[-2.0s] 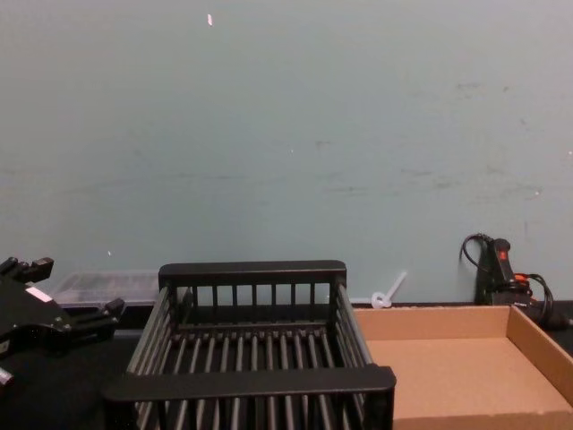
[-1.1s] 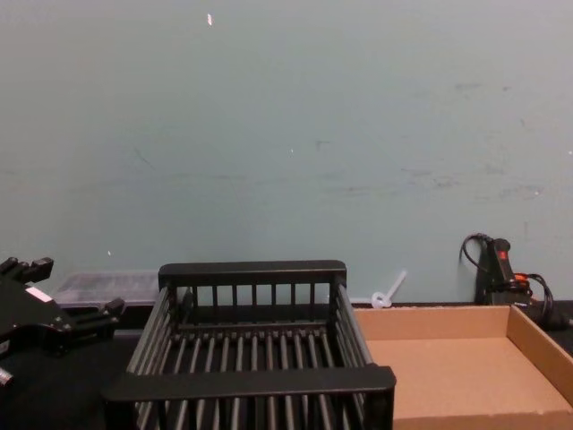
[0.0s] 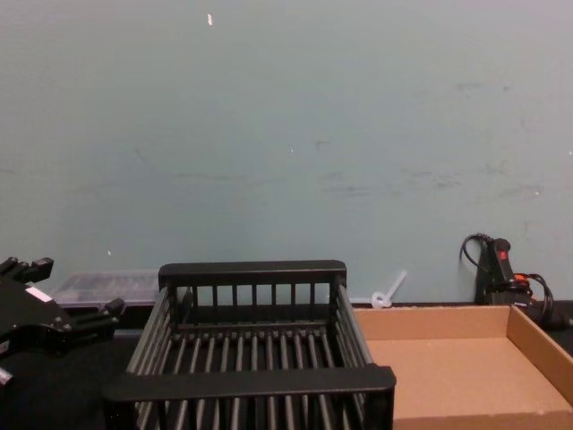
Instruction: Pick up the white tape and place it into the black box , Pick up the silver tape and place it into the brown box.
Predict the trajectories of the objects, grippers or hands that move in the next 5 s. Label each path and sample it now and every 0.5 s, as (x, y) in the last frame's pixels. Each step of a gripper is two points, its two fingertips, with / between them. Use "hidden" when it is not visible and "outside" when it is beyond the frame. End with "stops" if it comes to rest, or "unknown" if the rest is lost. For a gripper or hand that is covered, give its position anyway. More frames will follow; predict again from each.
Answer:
white tape roll: hidden hidden hidden hidden hidden hidden hidden hidden hidden (487, 338) (422, 321)
right gripper: outside outside outside outside outside outside outside outside outside (505, 310)/(513, 301) (441, 293)/(451, 285)

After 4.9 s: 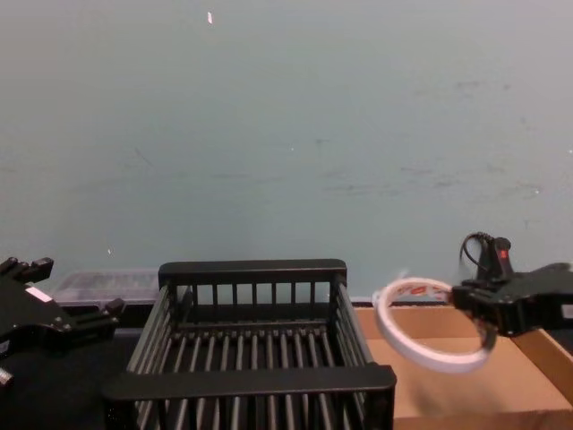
white tape roll: (435, 325) (372, 304) (334, 299) (303, 303) (303, 344) (302, 386) (302, 394) stops
right gripper: (454, 297)/(464, 289) (391, 276)/(401, 268) (353, 271)/(363, 263) (322, 268)/(335, 258) (316, 274)/(342, 254) (310, 279)/(349, 251) (337, 298)/(380, 263) (372, 319)/(418, 278) (407, 341)/(455, 294) (437, 413)/(472, 368) (468, 428)/(503, 421)

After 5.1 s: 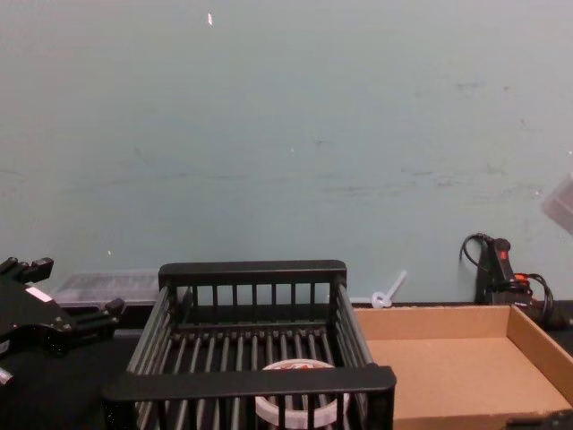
right gripper: (475, 428)/(510, 428) outside outside outside outside outside outside outside outside outside (483, 373)/(495, 360)

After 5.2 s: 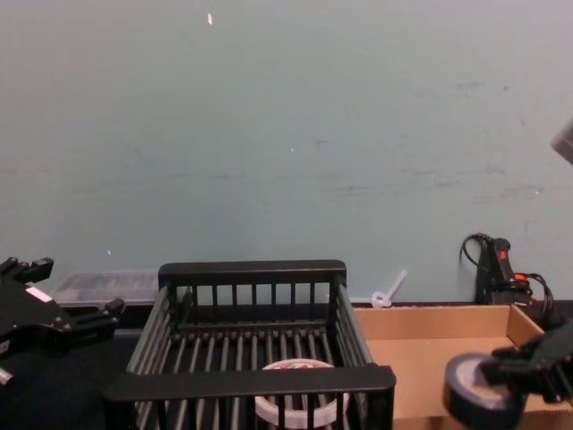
silver tape roll: (484, 392) (485, 352) (481, 342) (479, 363) (478, 384) stops
right gripper: (483, 373)/(495, 360) (485, 335)/(498, 325) (481, 326)/(494, 317) (478, 327)/(495, 315) (468, 335)/(504, 310) (473, 321)/(524, 289) (488, 293)/(551, 260) (503, 282)/(568, 248) (517, 296)/(570, 264) (531, 309)/(571, 279) (534, 312)/(571, 282)

